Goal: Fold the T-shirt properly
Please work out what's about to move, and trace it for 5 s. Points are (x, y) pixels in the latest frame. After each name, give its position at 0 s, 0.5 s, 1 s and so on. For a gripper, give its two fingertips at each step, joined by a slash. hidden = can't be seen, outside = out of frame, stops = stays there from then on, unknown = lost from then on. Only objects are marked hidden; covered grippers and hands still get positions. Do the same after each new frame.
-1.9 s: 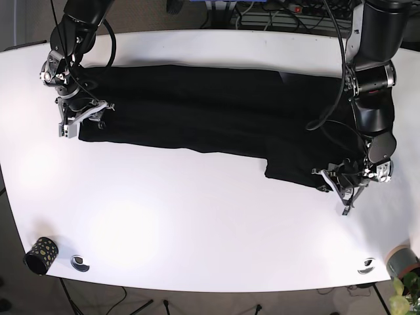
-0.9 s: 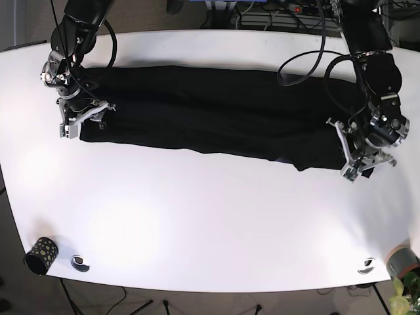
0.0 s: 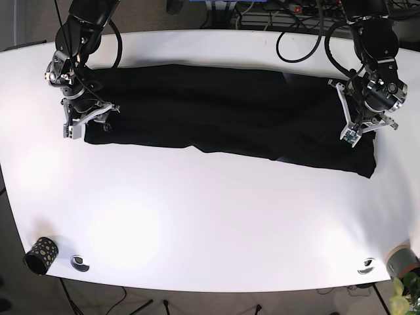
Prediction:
black T-shirt: (234, 115) (234, 115) (234, 115) (234, 115) (234, 115) (234, 115) (231, 117) (220, 126) (221, 132) (225, 135) (226, 135)
robot's left gripper: (355, 123)/(346, 117) (362, 141)/(339, 127) (364, 122)/(343, 110) (356, 112)/(343, 105) (356, 112)/(342, 105) (356, 112)/(343, 106) (356, 112)/(342, 105) (330, 112)/(316, 105) (301, 114)/(287, 108) stops
robot's right gripper: (112, 127)/(97, 123) (112, 127)/(97, 123) (114, 127)/(95, 123) (87, 152)/(66, 141) (76, 120)/(60, 106) (103, 112)/(86, 100) (99, 109)/(98, 109) (87, 119)/(85, 119) (131, 135)/(129, 135) (165, 141)/(162, 141) (190, 134)/(176, 137)

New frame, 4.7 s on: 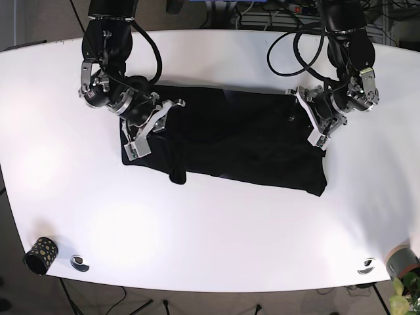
black T-shirt: (226, 135) (226, 135) (226, 135) (226, 135) (226, 135) (226, 135) (226, 135) (214, 134) (198, 134) (183, 133) (173, 132)
robot's left gripper: (298, 114)/(285, 108) (298, 114)/(285, 108) (301, 121)/(287, 114) (308, 148)/(292, 139) (331, 154)/(305, 145) (338, 153)/(316, 152) (314, 150)/(295, 147) (294, 144)/(291, 143) (258, 150)/(257, 148) (198, 145)/(197, 143) (171, 141)/(170, 139)
robot's right gripper: (179, 140)/(177, 140) (212, 127)/(185, 136) (190, 126)/(161, 139) (157, 128)/(132, 134) (157, 131)/(134, 134) (157, 130)/(134, 133) (160, 131)/(137, 134) stops

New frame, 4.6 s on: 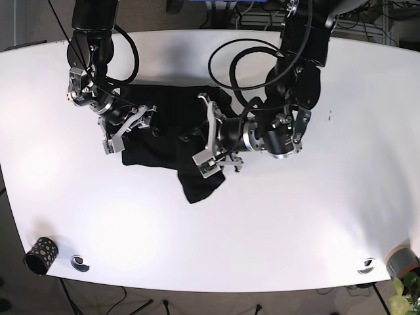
black T-shirt: (180, 133) (172, 132) (163, 130) (156, 129) (155, 125) (154, 120) (154, 119) (154, 119) (154, 119) (171, 117) (194, 120)
robot's left gripper: (186, 142)/(185, 141) (170, 141)/(169, 140) (158, 137)/(157, 136) (151, 133)/(150, 130) (120, 126)/(115, 97) (111, 153)/(100, 119) (191, 184)/(172, 159) (204, 170)/(185, 147) (165, 160)/(148, 134) (184, 151)/(168, 127) (231, 159)/(208, 137)
robot's right gripper: (160, 133)/(137, 135) (157, 131)/(134, 133) (123, 140)/(100, 139) (124, 129)/(105, 125) (112, 118)/(92, 113) (91, 117)/(69, 112) (123, 122)/(98, 123) (127, 120)/(105, 118) (111, 106)/(91, 101) (124, 114)/(106, 106) (149, 142)/(130, 138)

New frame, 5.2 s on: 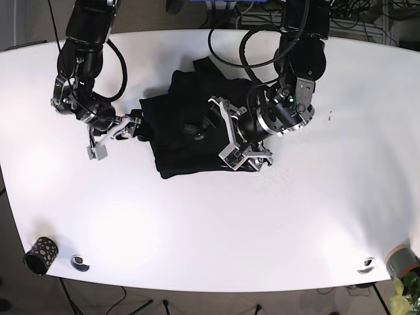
black T-shirt: (204, 123) (204, 123) (204, 123) (202, 127) (199, 128) (199, 127) (197, 128) (194, 130) stops
robot's left gripper: (226, 165)/(201, 141) (238, 169)/(229, 161) (221, 163)/(221, 163) (237, 153)/(237, 153) (242, 140)/(242, 140) (244, 168)/(244, 167) (243, 152)/(242, 152) (238, 125)/(238, 125) (241, 133)/(241, 133) (245, 139)/(238, 134) (245, 139)/(238, 134)
robot's right gripper: (148, 136)/(127, 134) (153, 115)/(141, 117) (154, 111)/(152, 111) (146, 142)/(144, 142) (156, 154)/(153, 154) (149, 126)/(147, 126) (153, 115)/(151, 115) (148, 143)/(146, 143) (145, 154)/(121, 156) (141, 150)/(120, 148) (161, 150)/(146, 149)

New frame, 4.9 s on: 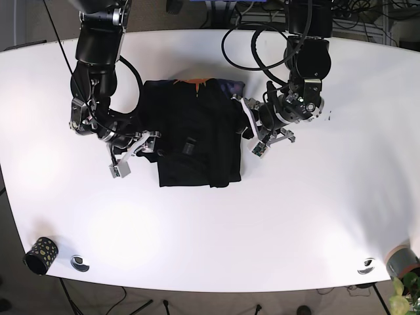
black T-shirt: (192, 130) (186, 131) (186, 131) (186, 131) (183, 135) (183, 136) (184, 135) (183, 135) (181, 138) (178, 147) (177, 152)
robot's left gripper: (245, 139)/(238, 134) (245, 139)/(239, 134) (245, 139)/(238, 134) (245, 138)/(238, 134) (242, 149)/(235, 144) (239, 160)/(232, 155) (240, 157)/(233, 152) (240, 155)/(233, 150) (240, 155)/(233, 150) (240, 149)/(233, 144) (239, 163)/(232, 158)
robot's right gripper: (165, 150)/(145, 150) (152, 151)/(144, 151) (157, 147)/(139, 148) (148, 148)/(147, 148) (147, 165)/(145, 165) (153, 149)/(141, 152) (156, 143)/(137, 145) (144, 151)/(143, 151) (142, 177)/(141, 177) (158, 201)/(156, 201) (165, 205)/(164, 205)

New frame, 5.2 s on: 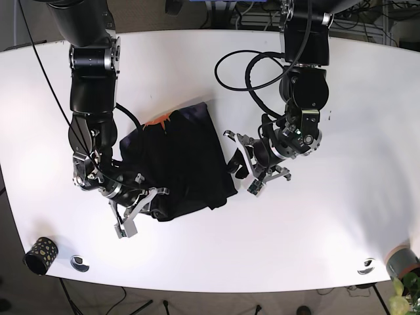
black T-shirt: (177, 161) (175, 162) (174, 162) (174, 162) (174, 162) (176, 166) (186, 174) (194, 185) stops
robot's left gripper: (237, 179)/(230, 174) (237, 209)/(212, 199) (232, 211)/(207, 207) (214, 202)/(194, 195) (208, 196)/(202, 194) (206, 203)/(205, 203) (224, 213)/(223, 213) (234, 219)/(233, 219) (258, 224)/(234, 224) (264, 235)/(237, 232) (223, 194)/(200, 182)
robot's right gripper: (163, 213)/(162, 213) (162, 209)/(161, 209) (163, 206)/(161, 206) (163, 205)/(161, 205) (163, 198)/(162, 198) (164, 208)/(162, 208) (168, 224)/(167, 225) (172, 236)/(171, 236) (178, 233)/(148, 232) (177, 214)/(148, 220) (167, 188)/(160, 190)

